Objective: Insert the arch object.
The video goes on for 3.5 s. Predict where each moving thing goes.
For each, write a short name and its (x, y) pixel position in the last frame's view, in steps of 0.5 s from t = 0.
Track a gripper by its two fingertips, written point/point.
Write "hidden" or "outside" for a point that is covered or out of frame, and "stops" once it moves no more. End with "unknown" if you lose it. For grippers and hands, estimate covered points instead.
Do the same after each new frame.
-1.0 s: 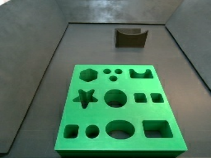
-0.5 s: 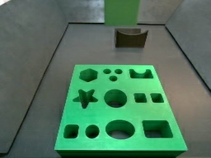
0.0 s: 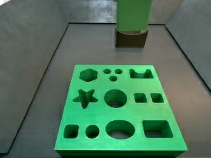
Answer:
green arch block: (134, 7) (136, 22) (140, 43) (143, 53) (147, 59) (148, 58) (144, 62) (138, 68)
green board with shaped holes: (118, 111) (118, 111) (118, 111) (118, 111) (118, 111) (118, 111) (115, 110) (110, 110)
robot gripper: outside (116, 23)/(153, 23) (123, 44)/(156, 44) (127, 53)/(158, 53) (132, 59)/(161, 59) (133, 59)/(162, 59) (129, 64)/(157, 64) (124, 71)/(150, 71)

